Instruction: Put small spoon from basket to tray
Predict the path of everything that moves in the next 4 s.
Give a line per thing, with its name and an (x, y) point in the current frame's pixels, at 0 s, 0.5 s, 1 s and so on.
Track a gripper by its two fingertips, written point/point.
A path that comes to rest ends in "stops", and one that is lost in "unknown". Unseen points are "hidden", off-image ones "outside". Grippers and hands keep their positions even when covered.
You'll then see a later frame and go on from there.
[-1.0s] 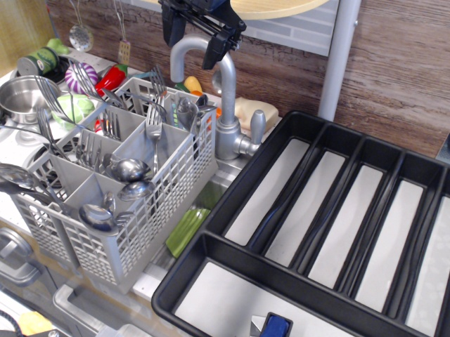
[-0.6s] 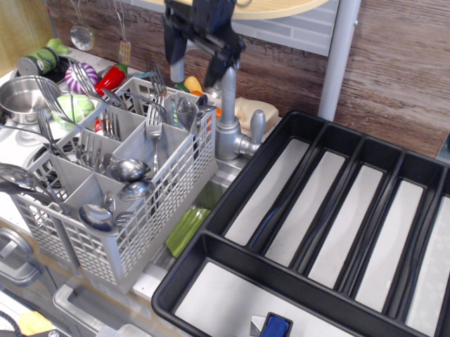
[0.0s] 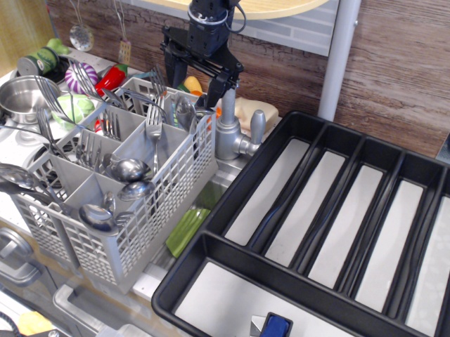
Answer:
small metal spoon: (180, 133) (179, 133) (178, 132) (177, 106) (163, 34) (222, 48) (279, 79) (250, 131) (236, 169)
black robot gripper: (175, 85)/(210, 107) (178, 94)/(203, 110) (183, 103)/(193, 110) (194, 84)/(203, 89) (188, 15)/(199, 20) (241, 20)/(251, 23) (291, 44)/(307, 47) (258, 101)/(273, 103) (241, 139)/(255, 141)

